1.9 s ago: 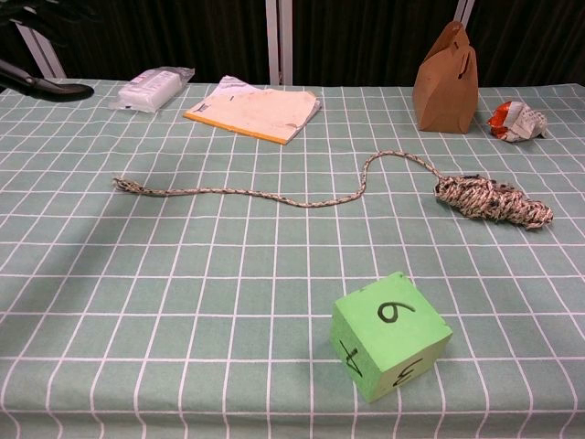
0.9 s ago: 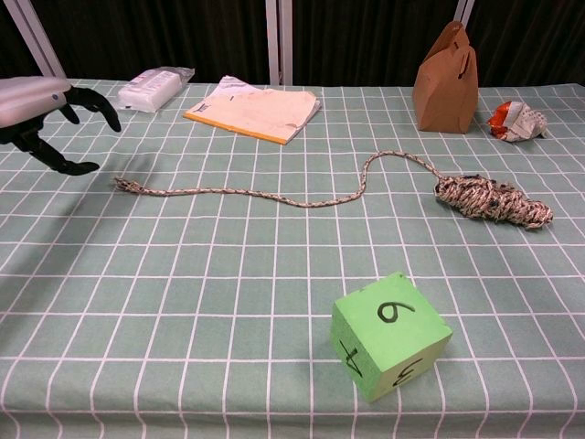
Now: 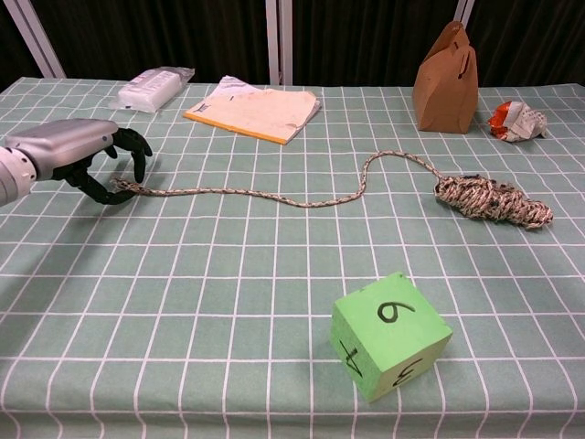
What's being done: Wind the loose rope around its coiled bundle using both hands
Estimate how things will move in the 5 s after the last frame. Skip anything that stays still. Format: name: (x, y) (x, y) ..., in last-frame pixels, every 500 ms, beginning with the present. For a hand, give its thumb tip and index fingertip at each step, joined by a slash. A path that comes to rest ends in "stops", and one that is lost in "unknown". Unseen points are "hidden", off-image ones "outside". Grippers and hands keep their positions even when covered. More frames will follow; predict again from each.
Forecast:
coiled rope bundle with loose end: (437, 192) (437, 192) (436, 191) (433, 190) (431, 189) (430, 188) (430, 187) (430, 186) (424, 174) (381, 103) (265, 57)
left robot hand: (134, 191)/(139, 181) (135, 193)/(135, 185) (132, 186)/(131, 178) (115, 160)/(114, 153) (104, 151)/(103, 143) (98, 148)/(97, 140) (96, 145)/(95, 138) (95, 142)/(93, 136) (73, 102)/(71, 94) (20, 22)/(13, 9) outside
right robot hand: outside outside outside outside (549, 218)/(537, 145) (522, 221)/(516, 174) (505, 221)/(503, 183) (503, 217)/(505, 185) (501, 201)/(505, 172) (491, 109)/(501, 82) (462, 5)/(472, 0)

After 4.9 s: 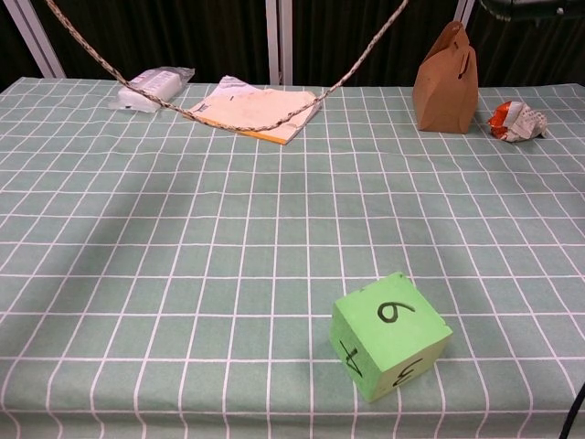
coiled rope bundle with loose end: (265, 59) (262, 46) (247, 48) (200, 86) (188, 103) (253, 60) (352, 23) hidden hidden (225, 31) (240, 24)
right robot hand: (482, 2)/(492, 0) (384, 19)/(393, 0) (295, 48)/(301, 13) (234, 103)/(234, 59) (215, 129)/(211, 77) (283, 100)/(288, 38) (355, 30)/(366, 0) outside outside outside (294, 7)/(306, 0)

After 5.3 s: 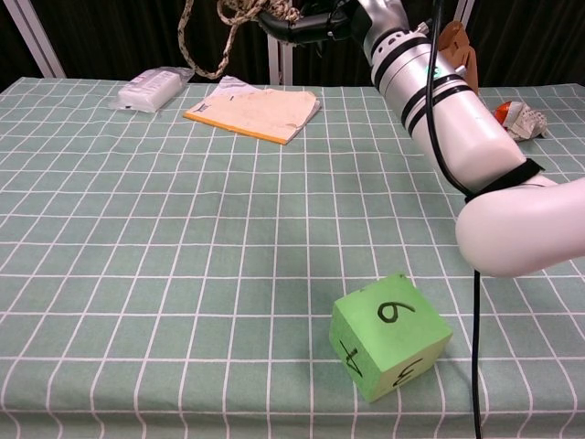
coiled rope bundle with loose end: (238, 18) (180, 31) (191, 32) (248, 21) (339, 10) (397, 2) hidden (240, 11) (234, 16) (206, 19) (169, 26)
right robot hand: (260, 17)/(270, 0) (209, 58)/(217, 13) (221, 61)/(229, 13) (269, 43)/(280, 1) (338, 3)/(347, 0) outside outside outside outside (216, 35)/(226, 2) (194, 57)/(202, 12)

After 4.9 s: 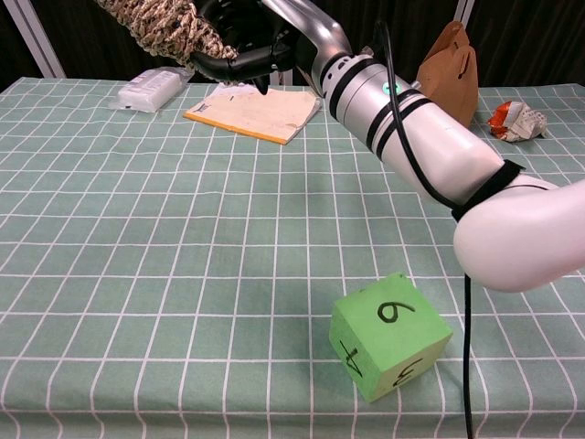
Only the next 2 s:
coiled rope bundle with loose end: (166, 26) (187, 26) (227, 22) (286, 9) hidden
right robot hand: (192, 58)/(200, 14) (206, 50)/(215, 2) (225, 20)/(241, 1) outside outside

